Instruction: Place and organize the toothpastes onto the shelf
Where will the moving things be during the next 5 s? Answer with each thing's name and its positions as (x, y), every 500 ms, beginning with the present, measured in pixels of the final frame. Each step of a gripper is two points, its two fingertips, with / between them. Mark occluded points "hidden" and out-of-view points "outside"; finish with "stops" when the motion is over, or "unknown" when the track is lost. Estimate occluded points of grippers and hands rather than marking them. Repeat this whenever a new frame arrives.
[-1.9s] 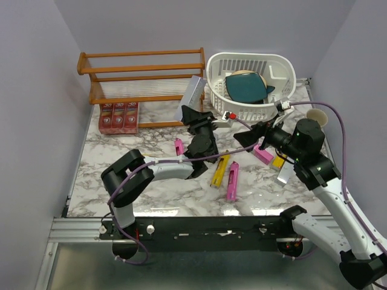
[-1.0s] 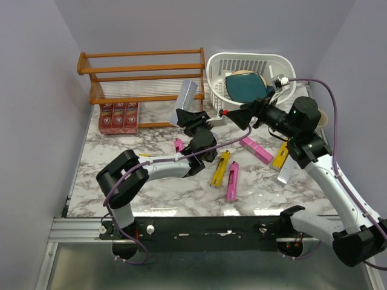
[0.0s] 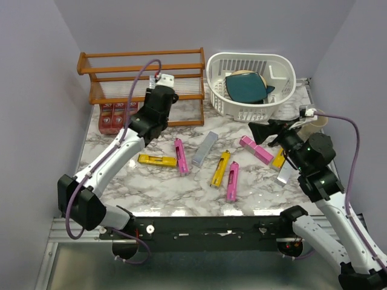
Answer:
silver toothpaste box: (155, 94) hidden hidden hidden hidden hidden hidden hidden hidden hidden (97, 88)
robot's left gripper: (151, 106)/(160, 108) (113, 104)/(122, 103) (105, 101)/(115, 101) (100, 100)/(109, 99) (100, 93)/(109, 93) (95, 94)/(112, 94) (94, 98)/(110, 96) (99, 101)/(109, 99) (94, 97)/(104, 96) (91, 97)/(101, 96) (85, 99)/(100, 98)
robot's right gripper: (251, 123)/(269, 120) (243, 132)/(261, 128) (245, 132)/(264, 127) (246, 132)/(265, 128) (243, 132)/(262, 128) stops

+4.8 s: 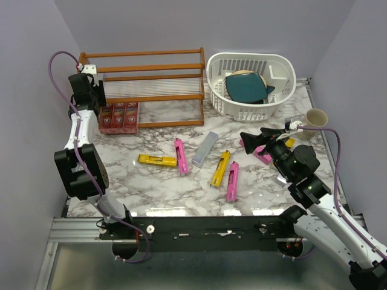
silver toothpaste box: (205, 149) (205, 149) (205, 149) (205, 149) (205, 149) (206, 149) (208, 152) (213, 155) (213, 151) (211, 155) (203, 162)
robot's left gripper: (88, 98)/(100, 98) (81, 102)/(102, 100) (82, 104)/(104, 98) (102, 128)/(123, 121) (113, 133)/(134, 129) (114, 135)/(136, 132) (115, 135)/(137, 133) (111, 131)/(133, 127) (139, 136)/(157, 134) (161, 137)/(175, 134) (180, 140)/(196, 140)
robot's right gripper: (242, 132)/(261, 128) (241, 132)/(260, 128) (238, 134)/(257, 129) (221, 133)/(240, 133) (206, 132)/(224, 136) (204, 136)/(221, 141) (207, 142)/(216, 145) (210, 143)/(219, 147) (210, 137)/(218, 139) (203, 145)/(209, 139) (191, 164)/(197, 153)

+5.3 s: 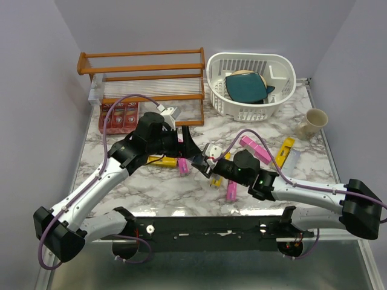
silver toothpaste box: (199, 161) (198, 161) (194, 161) (184, 159) (184, 155) (192, 151) (200, 150) (206, 152) (207, 152) (207, 151) (210, 148)
robot's left gripper: (185, 149)/(200, 151) (194, 155)/(201, 157) (193, 155)/(199, 157) (178, 146)/(185, 151) (179, 153)/(184, 160) (189, 148)/(193, 156) (200, 152)/(202, 160) (204, 153)/(206, 161) (206, 153)/(207, 161) (206, 152)/(208, 160) (201, 146)/(208, 168)
robot's right gripper: (191, 164)/(196, 153) (192, 164)/(197, 153) (191, 165)/(200, 149) (196, 157)/(212, 141) (218, 139)/(232, 137) (213, 144)/(218, 149) (214, 137)/(218, 147) (215, 139)/(221, 151) (211, 139)/(218, 154) (211, 138)/(214, 148) (212, 137)/(215, 145)

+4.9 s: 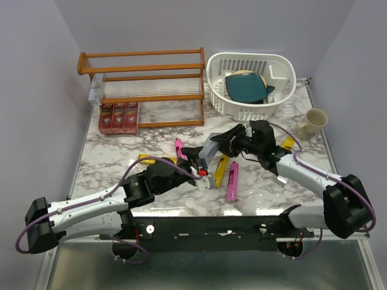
silver toothpaste box: (209, 150) (217, 140) (220, 141) (220, 142) (219, 143) (201, 135) (159, 113) (132, 100) (120, 92) (116, 90) (112, 89)
robot's left gripper: (203, 148)/(208, 167) (196, 145)/(211, 164) (196, 148)/(215, 156) (203, 151)/(220, 157) (210, 152)/(218, 156) (198, 150)/(206, 154) (151, 127)/(161, 127) (127, 112)/(137, 112) (116, 103)/(126, 102) (112, 100)/(121, 99) (108, 96)/(117, 96)
robot's right gripper: (211, 139)/(214, 146) (223, 128)/(224, 135) (226, 131)/(228, 137) (228, 131)/(229, 137) (228, 130)/(230, 136) (232, 128)/(240, 138) (249, 132)/(264, 135) (252, 137)/(268, 137) (251, 138)/(267, 139) (250, 139)/(266, 139) (247, 140)/(264, 140)

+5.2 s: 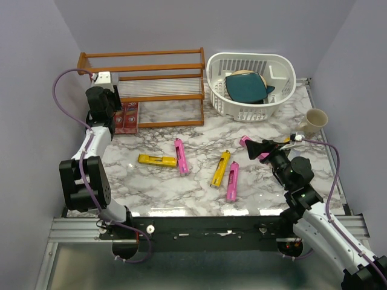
robot's left gripper: (107, 97)/(116, 96) (105, 97)/(115, 97) (101, 95)/(114, 94) (101, 91)/(114, 89) (118, 94)/(129, 94) (116, 97)/(127, 97) (115, 94)/(126, 93) (119, 91)/(130, 90) (112, 90)/(123, 88) (112, 87)/(123, 85) (106, 97)/(119, 92)

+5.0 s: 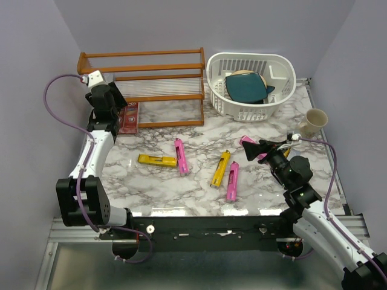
silver toothpaste box: (288, 167) (288, 167) (288, 167) (288, 167) (288, 167) (288, 167) (288, 167) (288, 167) (288, 167) (282, 170) (279, 172)
robot's left gripper: (105, 102)/(118, 96) (102, 109)/(113, 100) (103, 102)/(113, 93) (103, 102)/(114, 93) (102, 103)/(114, 93) (102, 120)/(121, 111) (121, 141)/(143, 141) (122, 144)/(144, 145) (124, 144)/(146, 146) (141, 143)/(160, 150) (170, 149)/(183, 161)
robot's right gripper: (244, 141)/(260, 140) (244, 141)/(260, 140) (244, 141)/(260, 140) (244, 141)/(260, 140) (244, 141)/(259, 140) (251, 131)/(270, 136) (285, 139)/(303, 152) (289, 149)/(302, 161) (290, 155)/(299, 164) (286, 159)/(293, 167) (282, 153)/(287, 160)

